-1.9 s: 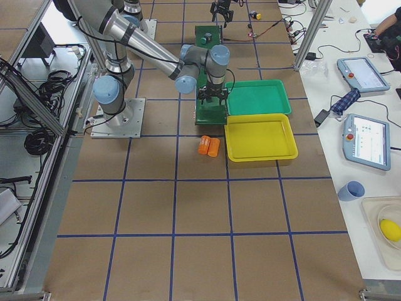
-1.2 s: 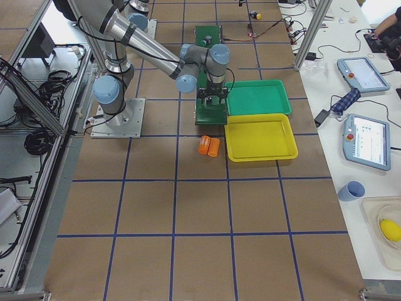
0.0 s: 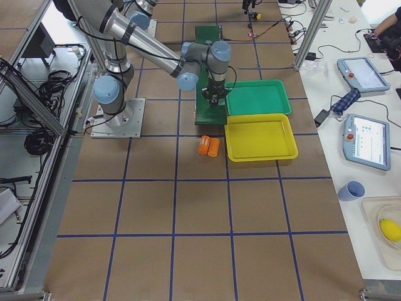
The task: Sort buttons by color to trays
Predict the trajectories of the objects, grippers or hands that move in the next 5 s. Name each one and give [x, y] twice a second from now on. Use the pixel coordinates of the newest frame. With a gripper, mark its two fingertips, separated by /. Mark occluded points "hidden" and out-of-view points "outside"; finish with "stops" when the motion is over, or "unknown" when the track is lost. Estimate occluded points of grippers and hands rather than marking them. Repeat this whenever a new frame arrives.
green push button: [214, 100] [229, 104] [245, 108] stops
yellow push button: [255, 15] [255, 15] [255, 15] [254, 12] [252, 9] [241, 15] [228, 22] [215, 29] [213, 33] [212, 37] [212, 39]
robot's left gripper: [253, 10]/[247, 15] [256, 11]/[249, 16] [255, 13]/[249, 18] [254, 17]/[250, 20] [252, 12]/[248, 13] [236, 15]/[231, 15] [221, 22]/[216, 22] [216, 30]/[210, 30] [217, 31]/[206, 32] [225, 11]/[211, 15] outside
robot's right gripper: [211, 103]/[217, 103] [231, 102]/[237, 101] [243, 108]/[252, 106] [236, 101]/[252, 98] [216, 95]/[232, 93] [205, 97]/[222, 95] [203, 99]/[219, 99] [203, 97]/[220, 97] [203, 95]/[219, 95] [204, 96]/[218, 96] [211, 97]/[218, 97]

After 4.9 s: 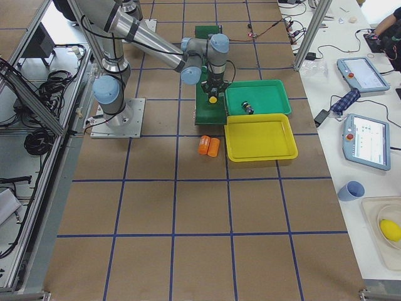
yellow push button: [213, 97] [233, 100] [247, 115] [247, 120] stops
robot's right gripper: [210, 97]/[217, 97] [231, 100]/[238, 99] [244, 118]/[253, 118] [236, 113]/[253, 113] [210, 103]/[228, 105] [198, 99]/[214, 102] [198, 95]/[214, 99] stops

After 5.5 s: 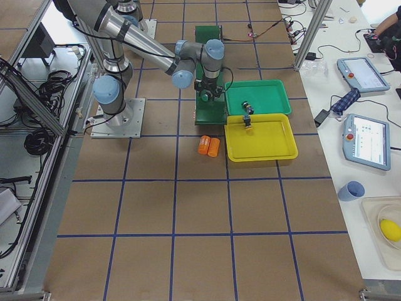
green push button: [206, 96] [219, 98] [232, 100] [244, 102] [236, 104] stops
robot's right gripper: [200, 95]/[214, 100] [204, 98]/[210, 100] [224, 97]/[231, 97] [243, 102]/[249, 100] [237, 100]/[251, 96] [215, 96]/[231, 94] [205, 100]/[221, 99] [206, 100]/[223, 99] [206, 100]/[222, 98] [205, 100]/[222, 99] [205, 96]/[221, 95]

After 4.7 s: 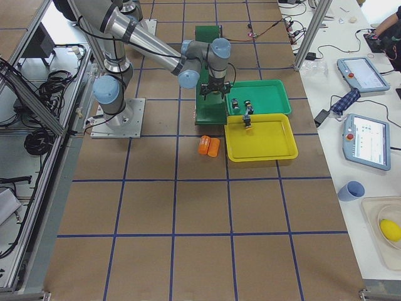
yellow push button: hidden [216, 92] [216, 93] [218, 94] [222, 95] [227, 96] [244, 112] [243, 115] [240, 119] stops
robot's right gripper: [205, 99]/[222, 98] [205, 95]/[221, 95] [207, 96]/[223, 95] [207, 96]/[222, 96] [212, 98]/[220, 97] [225, 98]/[231, 97] [242, 112]/[248, 112] [241, 119]/[251, 118] [235, 112]/[253, 111] [227, 83]/[247, 83] [224, 54]/[243, 55]

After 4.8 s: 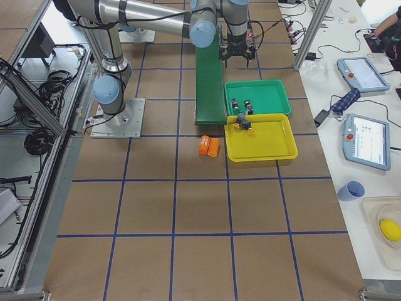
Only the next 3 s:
robot's right gripper: [227, 66]/[247, 66] [220, 45]/[239, 49] [217, 37]/[233, 44] [219, 35]/[229, 46] [222, 31]/[224, 43] [221, 31]/[219, 44] [221, 31]/[219, 44]

